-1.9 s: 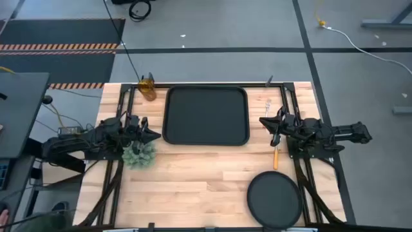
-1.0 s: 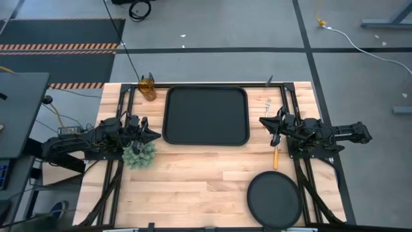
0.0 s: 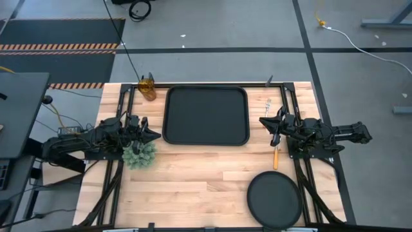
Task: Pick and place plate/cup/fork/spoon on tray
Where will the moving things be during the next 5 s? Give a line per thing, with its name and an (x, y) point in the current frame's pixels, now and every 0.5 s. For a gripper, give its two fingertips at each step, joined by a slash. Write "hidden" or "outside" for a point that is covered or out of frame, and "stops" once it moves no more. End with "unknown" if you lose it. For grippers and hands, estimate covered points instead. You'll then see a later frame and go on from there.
robot's right gripper: (259, 119)/(260, 118) (259, 119)/(260, 118) (259, 119)/(260, 118) (259, 119)/(260, 118) (259, 119)/(260, 117) (267, 112)/(267, 111) (267, 112)/(267, 111) (250, 132)/(250, 130) (223, 157)/(224, 149) (221, 154)/(222, 142) (221, 148)/(222, 140)

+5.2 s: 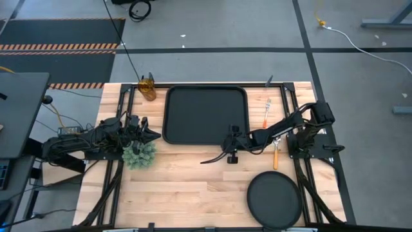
black rectangular tray: (206, 115) (205, 125) (205, 142) (216, 139) (213, 143) (210, 147) (207, 151) stops
round black plate: (275, 200) (275, 200) (275, 200) (275, 200) (275, 200) (275, 200) (275, 200) (275, 200) (275, 199) (273, 202) (268, 208)
robot's right gripper: (222, 145)/(222, 142) (222, 157)/(222, 155) (226, 174)/(226, 172) (224, 177)/(225, 175) (225, 189)/(225, 186) (224, 188)/(224, 182) (230, 196)/(230, 189) (259, 214)/(261, 207) (255, 230)/(258, 222) (260, 230)/(263, 222) outside/(261, 228)

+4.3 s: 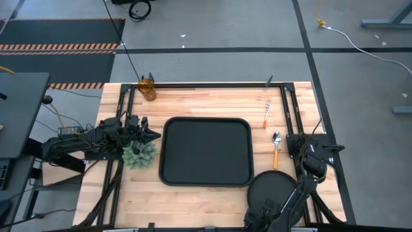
round black plate: (275, 199) (270, 205) (265, 211) (261, 216) (261, 216) (261, 217) (247, 223) (219, 186) (207, 160) (208, 156) (209, 151)
robot's right gripper: (261, 225)/(264, 218) (260, 230)/(263, 223) outside outside outside outside outside (232, 209)/(232, 208) (213, 184)/(212, 184) (211, 176)/(211, 174) (211, 175)/(210, 171)

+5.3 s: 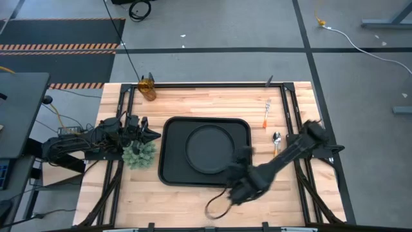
spoon with orange handle: (276, 151) (276, 151) (276, 151) (276, 151) (276, 151) (276, 154) (276, 155) (275, 154) (265, 151) (251, 148) (242, 151)
robot's right gripper: (234, 164)/(235, 160) (277, 155)/(283, 150) (274, 157)/(281, 152) (274, 156)/(281, 152) (273, 155)/(280, 150) (267, 159)/(274, 155) (270, 159)/(277, 156) (268, 161)/(273, 159) (262, 157)/(264, 156) (242, 154)/(244, 153) (239, 155)/(241, 154)

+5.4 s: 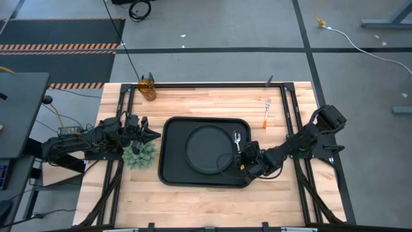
robot's right gripper: (237, 155)/(240, 154) (236, 153)/(239, 152) (235, 154)/(238, 154) (237, 162)/(239, 159) (234, 158)/(235, 155) (243, 174)/(243, 171) (241, 174)/(241, 171) (237, 171)/(237, 167) (231, 164)/(232, 160) (251, 126)/(254, 124) (261, 111)/(268, 110)

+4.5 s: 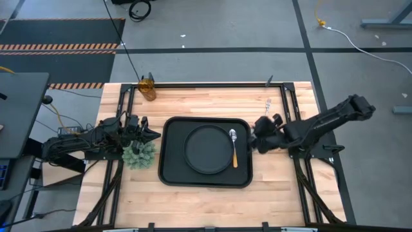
fork with red-orange handle: (267, 113) (267, 113) (267, 113) (268, 113) (265, 113) (253, 121) (242, 138) (243, 148) (239, 148) stops
robot's right gripper: (251, 126)/(254, 124) (261, 111)/(268, 110) (265, 110)/(271, 109) (265, 112)/(269, 111) (264, 113)/(265, 113) (249, 116)/(250, 116) (239, 137)/(240, 136) (240, 144)/(240, 144) (242, 146)/(244, 146) stops

